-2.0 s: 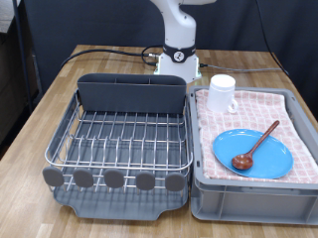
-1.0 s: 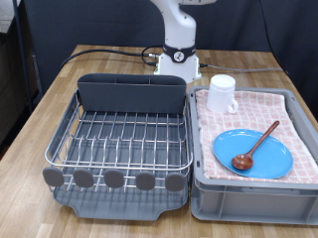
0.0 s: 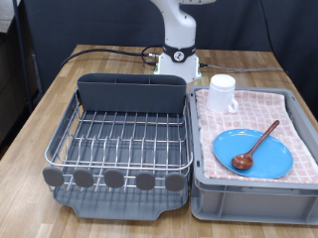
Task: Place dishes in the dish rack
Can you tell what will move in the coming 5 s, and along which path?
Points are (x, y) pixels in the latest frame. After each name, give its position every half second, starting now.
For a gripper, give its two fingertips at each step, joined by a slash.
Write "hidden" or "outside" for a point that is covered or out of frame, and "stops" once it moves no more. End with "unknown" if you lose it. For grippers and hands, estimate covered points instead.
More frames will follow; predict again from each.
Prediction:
gripper: outside (253, 3)/(295, 6) (254, 14)/(296, 18) (249, 60)/(289, 65) (248, 86)/(286, 93) (250, 103)/(288, 110) (248, 120)/(285, 127) (250, 120)/(285, 129) (248, 130)/(283, 139) (245, 137)/(279, 146) (251, 139)/(276, 147)

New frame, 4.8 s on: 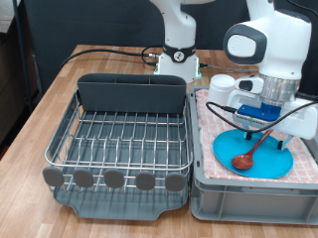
brown wooden spoon: (255, 147) (257, 148) (259, 150) (256, 135) (252, 121) (249, 106) (228, 95) (208, 83) (187, 71) (181, 68) (174, 64)
gripper: (246, 138)/(279, 148) (259, 141)/(269, 145) (262, 142)/(266, 143) (267, 130)/(271, 132) (262, 112)/(266, 113) (254, 97)/(258, 98) (230, 88)/(232, 90) (204, 77)/(206, 78) (194, 69)/(195, 71) (188, 67)/(188, 69) (181, 62)/(181, 63)

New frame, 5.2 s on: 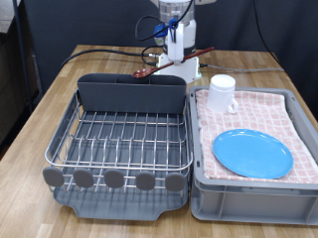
brown wooden spoon: (171, 63) (160, 66) (154, 70) (147, 82) stops
gripper: (177, 62)/(177, 63) (166, 63)/(165, 64) (158, 66)/(158, 67) (153, 69)/(153, 75) (149, 59)/(147, 71) (165, 41)/(167, 52) (195, 30)/(206, 39) (197, 34)/(212, 42) (201, 43)/(222, 51) (224, 46)/(251, 57) (228, 52)/(255, 63)

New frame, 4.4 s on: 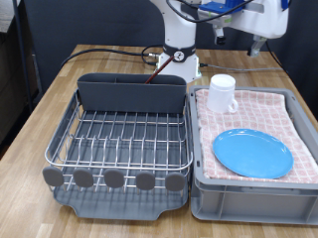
blue plate: (253, 154) (253, 154) (253, 154) (253, 154) (253, 154) (253, 154) (253, 154) (254, 154) (257, 155) (263, 156) (266, 155)
gripper: (220, 45)/(247, 56) (228, 51)/(255, 62) (220, 70)/(247, 81) (216, 89)/(243, 99) (214, 104)/(241, 111) (214, 118)/(241, 122) (216, 129)/(244, 132) (222, 136)/(251, 140) (226, 139)/(251, 142) (235, 140)/(242, 141) (236, 138)/(241, 138)

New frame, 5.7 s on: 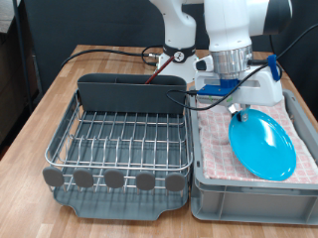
blue plate: (262, 145) (238, 120) (216, 93) (197, 71) (173, 63) (139, 62) (109, 62) (99, 66) (96, 73) (88, 88) (81, 101)
gripper: (238, 120)/(240, 120) (222, 94)/(224, 95) (205, 66)/(206, 67) (179, 36)/(181, 37) (169, 33)/(171, 33) (129, 32)/(131, 33) (91, 31)/(93, 32) (85, 34)/(87, 34) (83, 44)/(84, 45) (75, 64)/(77, 64) (71, 74)/(72, 75)

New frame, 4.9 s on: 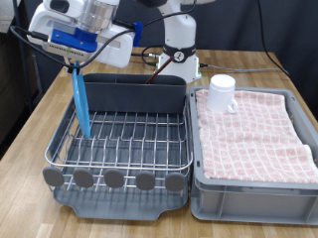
blue plate: (81, 100) (80, 107) (80, 113) (82, 119) (81, 125) (78, 127) stops
gripper: (71, 72)/(73, 73) (71, 81)/(72, 82) (70, 87)/(72, 88) (72, 93)/(74, 93) (72, 94)/(81, 96) (64, 84)/(97, 91) (69, 51)/(108, 54) (81, 17)/(123, 20) (104, 25)/(145, 26) (151, 37)/(188, 35) (187, 40)/(219, 36)

